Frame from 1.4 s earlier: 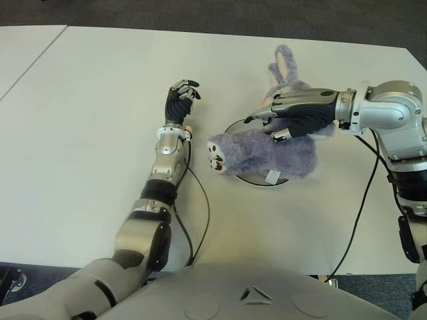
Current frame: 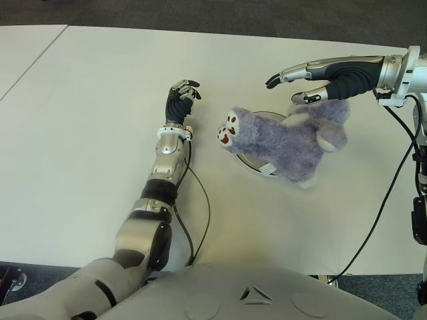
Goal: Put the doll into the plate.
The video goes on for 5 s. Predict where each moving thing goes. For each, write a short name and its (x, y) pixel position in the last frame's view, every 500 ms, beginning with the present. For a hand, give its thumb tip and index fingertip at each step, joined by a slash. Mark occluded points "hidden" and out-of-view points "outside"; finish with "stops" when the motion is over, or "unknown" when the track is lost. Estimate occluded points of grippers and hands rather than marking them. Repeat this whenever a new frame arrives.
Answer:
purple plush bunny doll: (296, 132) (296, 132) (296, 132) (295, 131) (295, 131) (293, 130) (292, 130) (292, 130) (292, 130) (292, 130) (283, 127)
right robot hand: (292, 99)/(266, 85) (303, 85)/(279, 66) (315, 71)/(292, 48) (337, 70)/(319, 52) (359, 70)/(346, 56) (375, 82)/(364, 70) (386, 101)/(376, 89) (375, 112)/(372, 97) (343, 127)/(344, 114) (332, 132)/(330, 119) (318, 130)/(317, 117)

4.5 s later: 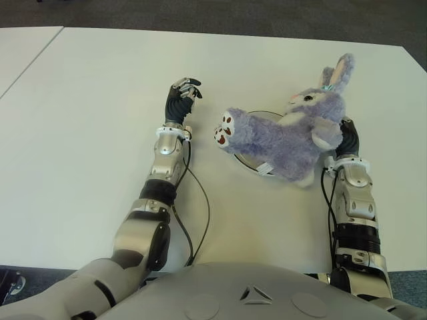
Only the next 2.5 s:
purple plush bunny doll: (292, 130) (283, 127) (268, 129) (262, 130) (258, 129) (257, 129)
round dark-rimmed plate: (265, 143) (264, 143) (262, 143) (259, 144) (256, 144) (255, 144)
right robot hand: (332, 132)/(330, 119) (318, 130)/(317, 117) (304, 129)/(306, 114) (300, 127)/(302, 113) (296, 125)/(297, 111) (296, 125)/(296, 111)

